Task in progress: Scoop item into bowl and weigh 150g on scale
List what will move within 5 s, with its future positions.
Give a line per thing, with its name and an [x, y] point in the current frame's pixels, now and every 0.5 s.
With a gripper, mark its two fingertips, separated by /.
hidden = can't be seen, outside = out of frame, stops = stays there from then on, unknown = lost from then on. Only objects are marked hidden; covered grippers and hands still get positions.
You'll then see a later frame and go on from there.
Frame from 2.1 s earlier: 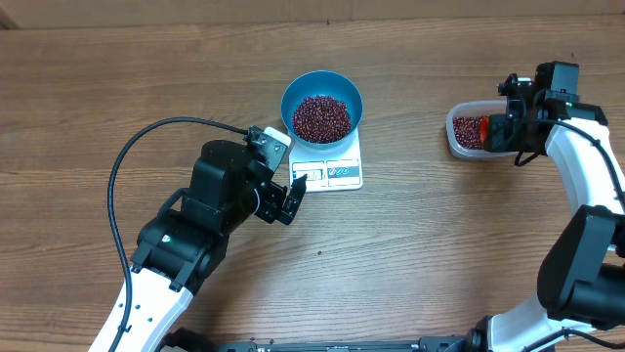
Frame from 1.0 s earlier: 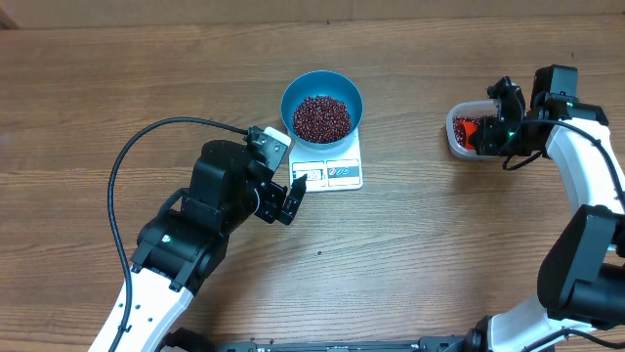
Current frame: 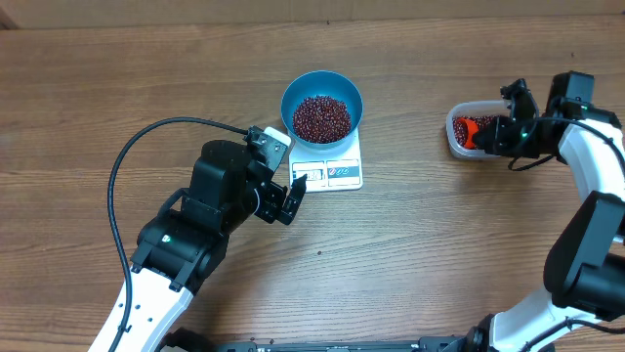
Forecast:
red scoop with blue handle: [478, 134] [480, 133] [485, 128] [493, 121] [467, 115] [433, 109] [399, 104] [368, 100] [342, 97] stops
robot's right gripper: [475, 140]/[475, 140] [476, 140]/[476, 140] [500, 136]/[500, 136] [504, 131]/[504, 131] [496, 119]/[496, 119] [453, 115]/[453, 115] [415, 112]/[415, 112] [379, 101]/[379, 101] [353, 103]/[353, 103] stops

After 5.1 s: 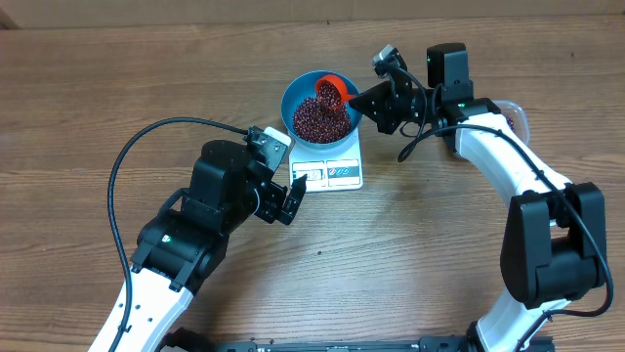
red scoop with blue handle: [342, 93] [341, 92] [340, 92] [340, 92] [340, 93] [377, 90] [428, 85] [479, 80] [515, 100] [501, 108] [489, 99]
robot's right gripper: [354, 101]/[354, 101] [353, 100]/[353, 100] [353, 100]/[353, 100] [353, 99]/[353, 99] [353, 99]/[353, 99] [353, 101]/[353, 101] [364, 93]/[364, 93] [470, 83]/[470, 83] [523, 113]/[523, 113] [503, 121]/[503, 121] [491, 110]/[491, 110]

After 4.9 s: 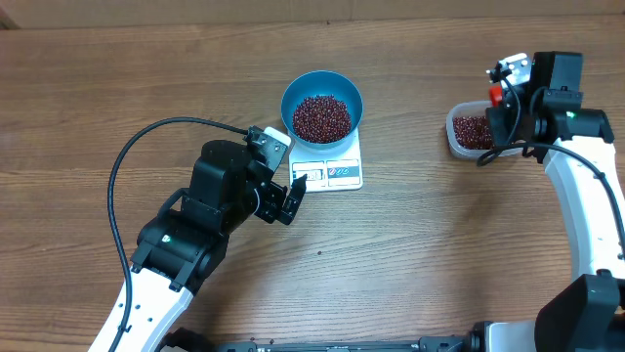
red scoop with blue handle: [500, 101] [415, 85] [359, 81] [346, 95] [336, 109] [329, 117] [329, 104] [338, 98] [336, 99] [341, 96] [345, 96]
robot's right gripper: [500, 114]/[500, 114] [403, 84]/[403, 84] [358, 96]/[358, 96] [339, 115]/[339, 115] [345, 116]/[345, 116] [339, 128]/[339, 128] [334, 112]/[334, 112] [349, 105]/[349, 105] [347, 106]/[347, 106] [352, 103]/[352, 103] [355, 103]/[355, 103]

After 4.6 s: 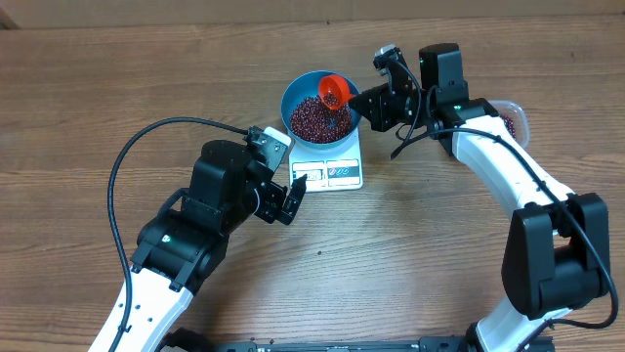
red scoop with blue handle: [343, 96] [346, 96] [343, 103] [337, 108] [328, 112] [327, 112] [331, 109] [333, 106] [336, 106] [344, 96] [346, 105]
robot's right gripper: [354, 102]/[354, 102] [354, 104]/[354, 104] [350, 114]/[350, 114] [341, 124]/[341, 124] [330, 125]/[330, 125] [342, 119]/[342, 119] [343, 116]/[343, 116] [347, 113]/[347, 113] [349, 113]/[349, 113] [356, 104]/[356, 104] [356, 113]/[356, 113]

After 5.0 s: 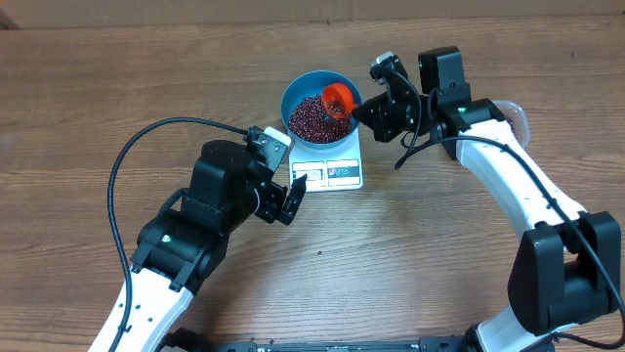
red scoop with blue handle: [346, 105] [331, 117] [334, 116] [355, 110] [416, 92] [482, 108] [510, 120] [500, 117] [501, 117] [486, 129] [482, 143]
robot's right gripper: [356, 113]/[356, 113] [345, 125]/[345, 125] [348, 124]/[348, 124] [371, 119]/[371, 119] [428, 103]/[428, 103] [487, 118]/[487, 118] [510, 131]/[510, 131] [510, 133]/[510, 133] [495, 131]/[495, 131] [485, 135]/[485, 135] [465, 135]/[493, 153]

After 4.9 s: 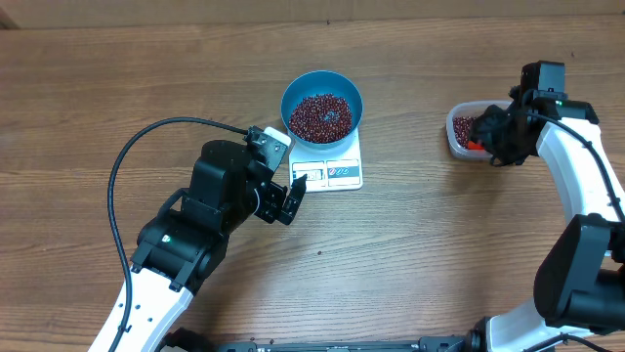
robot's left gripper: [256, 152]/[304, 178] [256, 152]/[304, 179] [256, 152]/[304, 179] [256, 152]/[304, 179] [256, 152]/[304, 179] [256, 152]/[304, 179] [256, 152]/[304, 179] [256, 152]/[304, 179] [246, 170]/[293, 194] [206, 179]/[258, 193] [189, 168]/[243, 179]
robot's right gripper: [469, 136]/[489, 149] [468, 146]/[509, 164] [488, 142]/[541, 152] stops

